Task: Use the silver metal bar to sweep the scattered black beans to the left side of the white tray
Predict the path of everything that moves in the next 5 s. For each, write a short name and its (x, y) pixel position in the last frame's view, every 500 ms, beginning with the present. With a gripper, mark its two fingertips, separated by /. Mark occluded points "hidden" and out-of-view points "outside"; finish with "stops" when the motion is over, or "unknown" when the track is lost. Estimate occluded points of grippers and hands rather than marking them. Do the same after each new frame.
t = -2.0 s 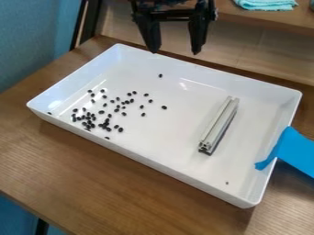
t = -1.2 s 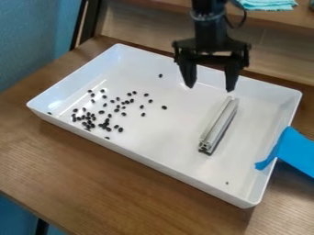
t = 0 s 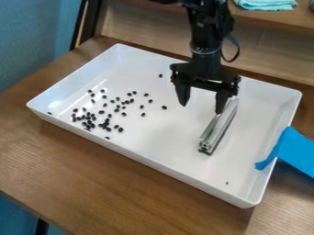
silver metal bar: (219, 125) (219, 125) (219, 125) (206, 121) (196, 116) (132, 111) (83, 98) (74, 86) (127, 93) (137, 111) (133, 123)
black beans: (108, 111) (108, 111) (108, 111) (108, 111) (108, 111) (97, 112) (85, 109) (80, 107) stops
black robot gripper: (184, 105)/(218, 113) (190, 113)/(225, 122) (199, 124)/(226, 131) (194, 124)/(213, 130) (186, 120)/(202, 126) (123, 112)/(138, 120) (74, 98)/(90, 104) (64, 85)/(82, 90) (117, 96)/(134, 100) (127, 113)/(144, 118) (123, 124)/(140, 131)

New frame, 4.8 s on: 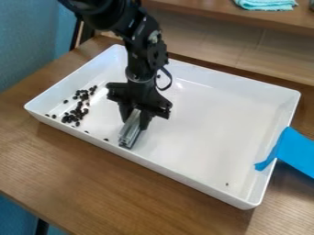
silver metal bar: (136, 122) (125, 123) (100, 113) (85, 104) (111, 97) (137, 90) (163, 83) (164, 86) (165, 90) (169, 88) (148, 87)
black beans: (80, 106) (80, 105) (75, 103) (72, 101) (71, 101) (71, 101) (71, 101) (71, 101) (71, 101) (75, 97) (76, 97)
black robot gripper: (126, 123)/(142, 130) (116, 123)/(132, 130) (90, 112)/(106, 120) (75, 103)/(91, 111) (102, 98)/(117, 104) (128, 93)/(144, 98) (154, 87)/(171, 91) (155, 90)/(171, 93) (156, 93)/(172, 96) (160, 91)/(175, 95) (139, 91)/(155, 94)

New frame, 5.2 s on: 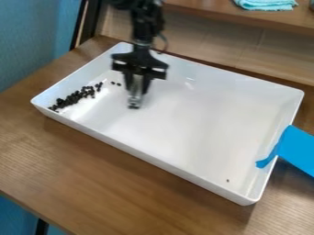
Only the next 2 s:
silver metal bar: (137, 87) (100, 88) (98, 77) (146, 92) (184, 111)
black robot gripper: (129, 90)/(144, 94) (91, 91)/(107, 95) (88, 80)/(105, 83) (136, 95)/(153, 100) (170, 112)/(191, 119)

